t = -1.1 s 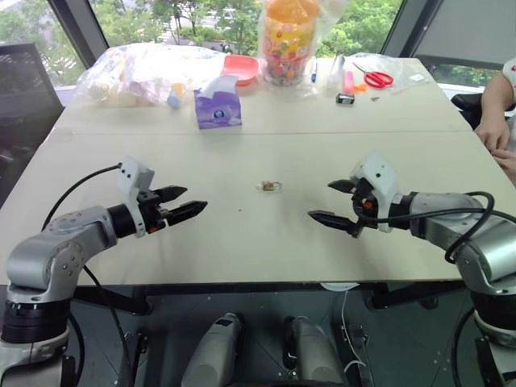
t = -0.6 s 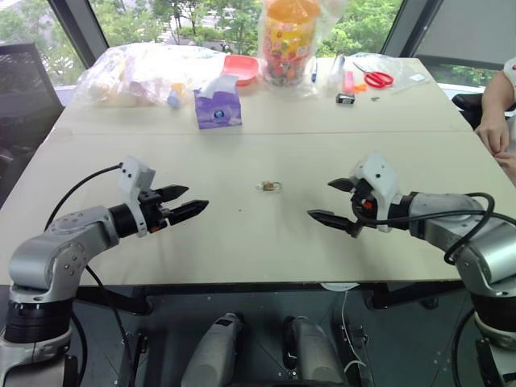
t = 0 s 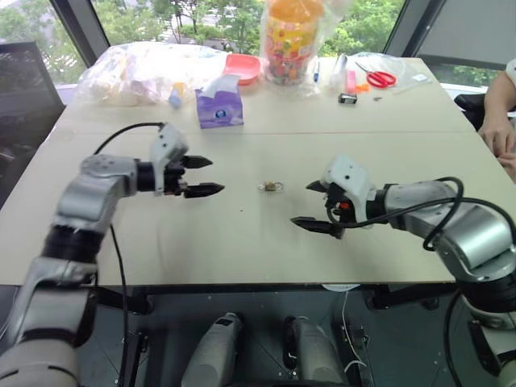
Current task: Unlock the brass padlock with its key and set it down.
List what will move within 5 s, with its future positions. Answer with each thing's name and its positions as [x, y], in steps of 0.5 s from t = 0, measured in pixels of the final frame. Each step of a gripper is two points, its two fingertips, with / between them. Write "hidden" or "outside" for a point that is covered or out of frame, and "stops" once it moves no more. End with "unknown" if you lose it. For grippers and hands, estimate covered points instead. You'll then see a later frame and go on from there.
brass padlock: [271, 186] [271, 186] [261, 185] [259, 186] [250, 180] [250, 146] [256, 141] [256, 142] [256, 143] [256, 151] [256, 156]
small silver key: [260, 187] [260, 187] [250, 186] [248, 186] [239, 179] [236, 144] [240, 138] [240, 138] [240, 139] [241, 148] [241, 153]
left gripper: [214, 163]/[225, 187] [253, 175]/[260, 195] [223, 170]/[227, 194] [193, 189]/[203, 214] [187, 185]/[201, 207] [204, 148]/[216, 160] [232, 139]/[235, 143] [235, 139]/[238, 142] [238, 139]/[240, 141] [241, 147]/[241, 149] [239, 152]/[241, 157]
right gripper: [306, 187]/[289, 219] [313, 182]/[291, 211] [294, 180]/[274, 203] [261, 179]/[251, 195] [247, 175]/[243, 184] [245, 138]/[243, 153] [251, 131]/[248, 148] [251, 132]/[248, 148] [252, 132]/[248, 149] [252, 141]/[249, 157] [251, 147]/[248, 162]

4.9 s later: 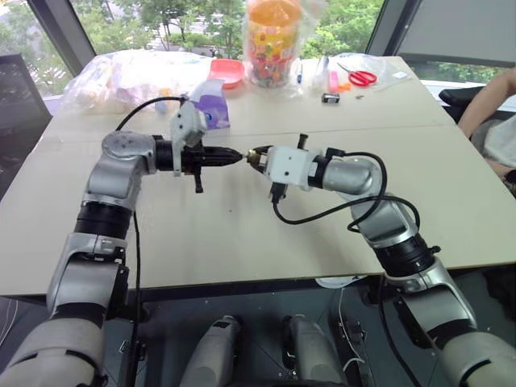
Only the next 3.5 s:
brass padlock: [257, 158] [254, 150] [253, 149] [252, 143] [251, 139] [248, 139] [250, 143] [256, 147]
left gripper: [242, 155]/[243, 157] [237, 146]/[242, 155] [246, 143]/[252, 149] [245, 139]/[249, 143] [243, 133]/[248, 138] [239, 132]/[244, 137] [242, 133]/[247, 139] [248, 138]/[253, 143]
right gripper: [252, 149]/[250, 164] [248, 142]/[245, 157] [248, 141]/[245, 156] [269, 122]/[253, 167] [286, 102]/[254, 135] [290, 106]/[258, 137] [293, 115]/[264, 147] [306, 123]/[279, 156]

